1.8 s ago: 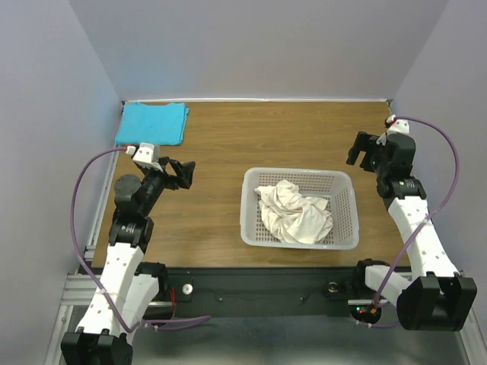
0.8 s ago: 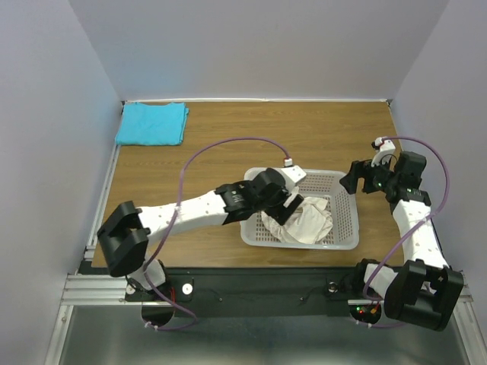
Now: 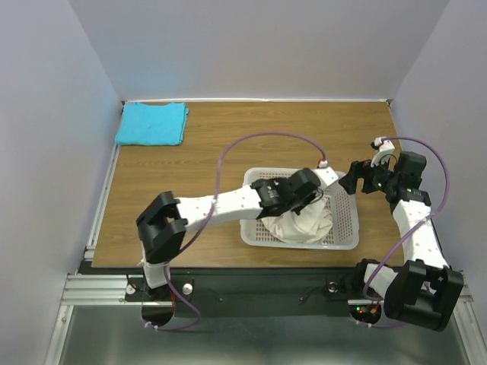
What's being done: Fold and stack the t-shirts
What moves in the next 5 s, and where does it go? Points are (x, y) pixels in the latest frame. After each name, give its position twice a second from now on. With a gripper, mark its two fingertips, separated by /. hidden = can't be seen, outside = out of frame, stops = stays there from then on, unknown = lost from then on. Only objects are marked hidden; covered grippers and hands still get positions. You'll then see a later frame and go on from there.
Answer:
white t-shirt: (297, 214) (268, 190) (239, 166) (238, 153) (250, 156) (259, 159) stops
white perforated plastic basket: (299, 208) (299, 208) (299, 208) (299, 208) (299, 208) (299, 209) (300, 214) (309, 206) (330, 180) (352, 153) (362, 131)
robot's left gripper: (302, 196)/(302, 196) (241, 15)/(241, 15) (231, 43)/(231, 43) (258, 98)/(258, 98) (249, 111)/(267, 117) (197, 135)/(222, 139) (187, 156)/(211, 156) (185, 156)/(209, 156) (182, 158)/(206, 157) (178, 160)/(202, 160) (180, 164)/(203, 163)
robot's right gripper: (340, 179)/(360, 174) (340, 179)/(361, 174) (340, 180)/(360, 175) (340, 180)/(361, 175) (334, 182)/(350, 169) (312, 180)/(314, 159) (300, 190)/(299, 181) (301, 190)/(301, 188) (326, 166)/(327, 165) (382, 142)/(384, 142) (391, 125)/(393, 125)

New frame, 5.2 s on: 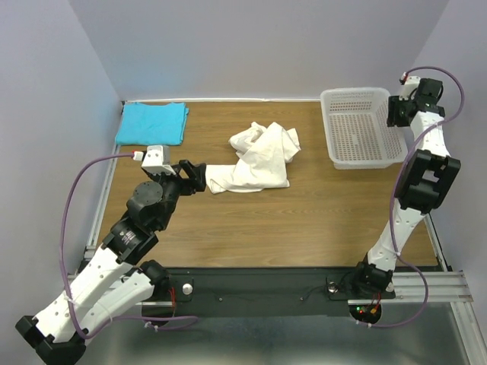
white perforated plastic basket: (364, 128) (368, 129) (368, 129) (372, 128) (380, 127) (382, 127) stops
robot's left gripper: (181, 164)/(205, 163) (185, 164)/(208, 164) (187, 165)/(209, 164) (188, 165)/(210, 164) (187, 168)/(210, 167) (189, 170)/(211, 169) (189, 170)/(211, 169) (193, 168)/(216, 168) (203, 169)/(226, 170) (206, 168)/(229, 169) (210, 167)/(232, 169)
robot's right gripper: (389, 122)/(402, 121) (369, 122)/(387, 117) (313, 131)/(336, 125) (329, 135)/(347, 131) (348, 136)/(357, 134) (353, 136)/(362, 133) (350, 136)/(368, 130) (347, 119)/(373, 110) (326, 153)/(348, 141) (328, 162)/(349, 151) (326, 169)/(345, 157)

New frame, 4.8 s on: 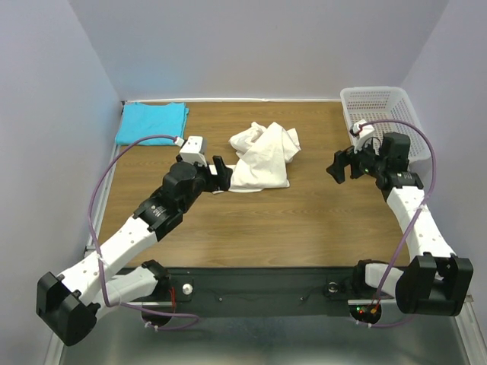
white t-shirt: (259, 159) (259, 159) (259, 159) (259, 159) (259, 159) (259, 159) (259, 162) (264, 179) (271, 198) (272, 204) (272, 204)
robot's left gripper: (208, 167)/(231, 169) (211, 167)/(234, 170) (213, 168)/(235, 172) (227, 162)/(248, 167) (253, 144)/(272, 149) (259, 148)/(269, 152) (270, 157)/(270, 157) (284, 237)/(284, 237) (255, 188)/(273, 199) (229, 188)/(249, 191) (223, 196)/(243, 196)
robot's right gripper: (327, 167)/(347, 156) (327, 169)/(346, 157) (327, 170)/(346, 158) (328, 175)/(346, 164) (327, 179)/(345, 167) (328, 182)/(346, 171) (328, 182)/(346, 171) (328, 182)/(346, 172) (319, 173)/(333, 163) (275, 176)/(283, 161) (273, 178)/(278, 170)

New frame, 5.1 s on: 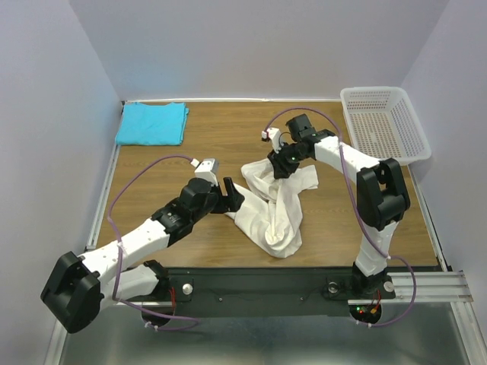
white t-shirt: (272, 204) (279, 189) (281, 191) (282, 192) (282, 192) (277, 205) (274, 219) (275, 222) stops
robot's left gripper: (224, 197)/(243, 197) (226, 196)/(245, 196) (231, 173)/(250, 174) (256, 163)/(269, 167) (270, 170)/(270, 170) (254, 188)/(254, 188) (248, 230)/(258, 235) (252, 198)/(266, 207) (247, 197)/(262, 204) (244, 193)/(259, 201) (250, 192)/(263, 203)
robot's right gripper: (275, 177)/(277, 173) (304, 134)/(304, 134) (331, 161)/(331, 161) (337, 164)/(337, 164) (332, 163)/(332, 163) (333, 188)/(333, 188) (334, 232)/(338, 220) (314, 202)/(322, 192) (308, 201)/(314, 195) (312, 189)/(312, 189) (318, 195)/(318, 195)

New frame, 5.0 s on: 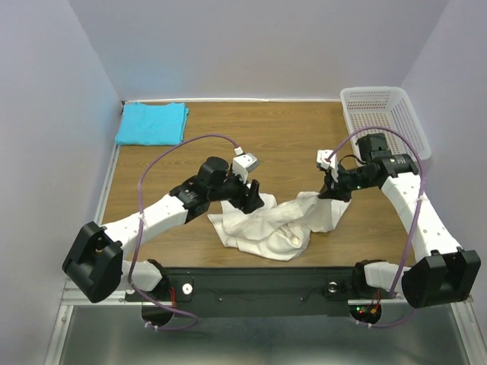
white t-shirt: (276, 224) (277, 222) (278, 212) (284, 174) (285, 133) (266, 133) (268, 158) (256, 177) (256, 177) (257, 178) (257, 183)
robot's left gripper: (252, 192)/(264, 203) (255, 198)/(266, 211) (254, 217)/(254, 217) (264, 115)/(264, 115) (289, 51)/(289, 51) (206, 90)/(206, 90) (199, 146)/(203, 146) (150, 141)/(173, 137) (184, 181)/(201, 174) (186, 184)/(202, 177) (186, 184)/(202, 177)
robot's right gripper: (318, 196)/(318, 196) (321, 191)/(321, 191) (322, 180)/(322, 180) (338, 117)/(338, 117) (402, 18)/(402, 18) (291, 135)/(291, 135) (233, 216)/(233, 216) (246, 197)/(249, 177) (323, 195)/(325, 177) (326, 193)/(323, 177) (324, 189)/(324, 188)

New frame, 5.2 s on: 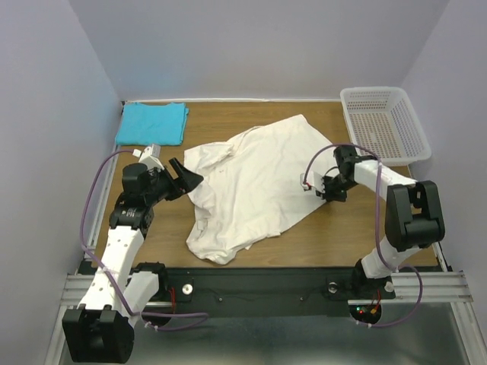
white t-shirt: (257, 185) (272, 200) (275, 202) (275, 202) (261, 192) (251, 186) (251, 186) (251, 187) (253, 199) (255, 207) (255, 207)
robot's left gripper: (186, 183)/(202, 177) (189, 183)/(204, 176) (213, 148)/(232, 153) (236, 162)/(242, 166) (202, 143)/(202, 143) (202, 147)/(215, 150) (160, 150)/(180, 147) (166, 158)/(185, 153) (173, 164)/(190, 160) (177, 164)/(194, 160) (178, 165)/(194, 162)
robot's right gripper: (328, 202)/(328, 202) (340, 238)/(340, 236) (312, 171)/(319, 160) (313, 166)/(322, 157) (313, 168)/(323, 160) (306, 131)/(319, 126) (297, 129)/(310, 129) (300, 140)/(300, 140) (323, 171)/(323, 171) (333, 216)/(337, 204) (312, 187)/(323, 183)

